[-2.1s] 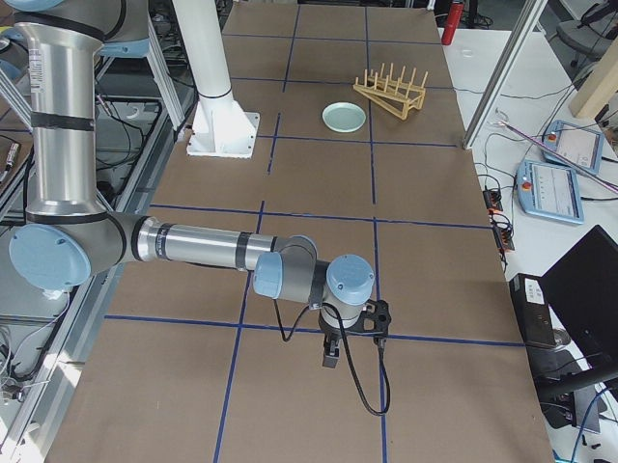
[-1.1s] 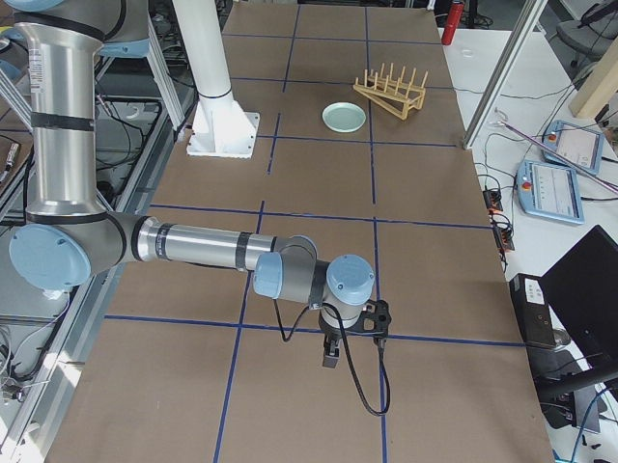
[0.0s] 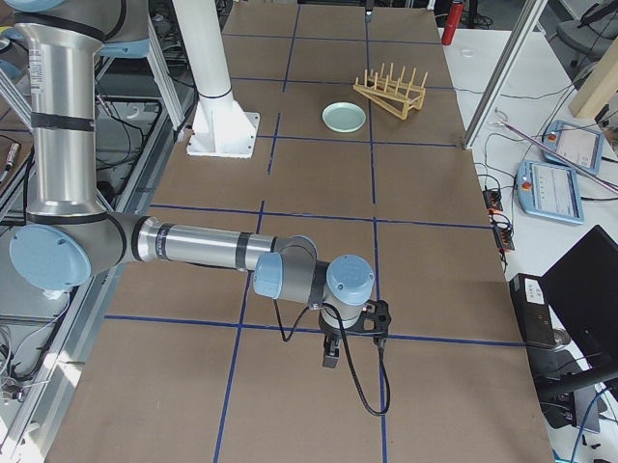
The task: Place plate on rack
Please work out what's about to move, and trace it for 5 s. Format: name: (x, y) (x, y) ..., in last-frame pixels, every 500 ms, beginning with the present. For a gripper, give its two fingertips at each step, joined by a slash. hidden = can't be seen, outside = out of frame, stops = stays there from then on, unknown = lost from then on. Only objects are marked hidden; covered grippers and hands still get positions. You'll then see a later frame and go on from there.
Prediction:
robot's left gripper: (361, 37)/(362, 43) (358, 57)/(357, 67) (352, 75)/(350, 88) (346, 105)/(343, 120) (344, 118)/(342, 133) (344, 122)/(341, 136) (343, 127)/(342, 135) (342, 130)/(341, 134) stops

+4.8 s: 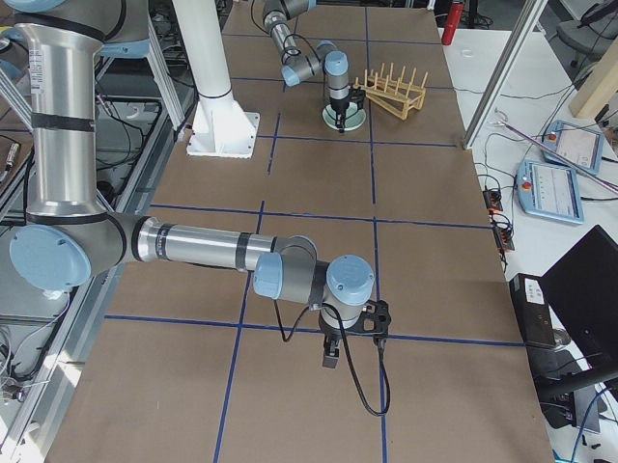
pale green plate: (344, 117) (345, 105) (345, 93) (353, 71) (363, 46) (374, 27) (391, 28) (403, 36) (414, 44) (416, 49) (416, 57)
robot's left gripper: (341, 132)/(341, 135) (338, 131)/(338, 132) (342, 100)/(342, 100) (354, 57)/(354, 57) (368, 30)/(368, 30) (376, 17)/(376, 17) (395, 13)/(395, 13) (407, 20)/(407, 20) (418, 31)/(418, 30) (421, 37)/(421, 36) (419, 45)/(419, 44)

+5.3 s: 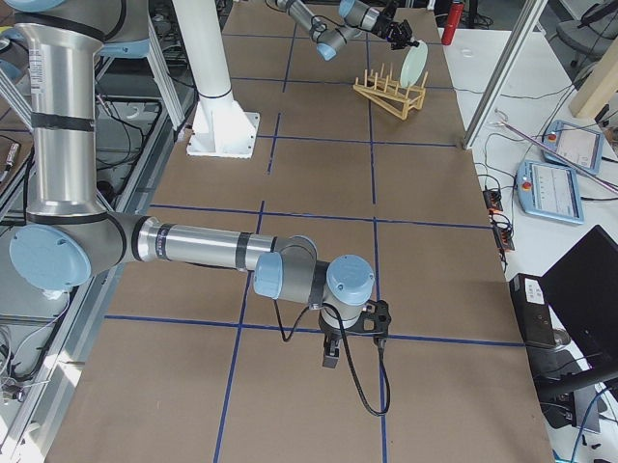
robot's left gripper: (416, 52)/(416, 51) (413, 57)/(414, 57) (409, 62)/(415, 51) (408, 59)/(415, 45) (409, 47)/(412, 44) (409, 27)/(407, 37) (406, 13)/(401, 27) (384, 7)/(381, 17) (360, 1)/(356, 10) outside/(341, 5) outside

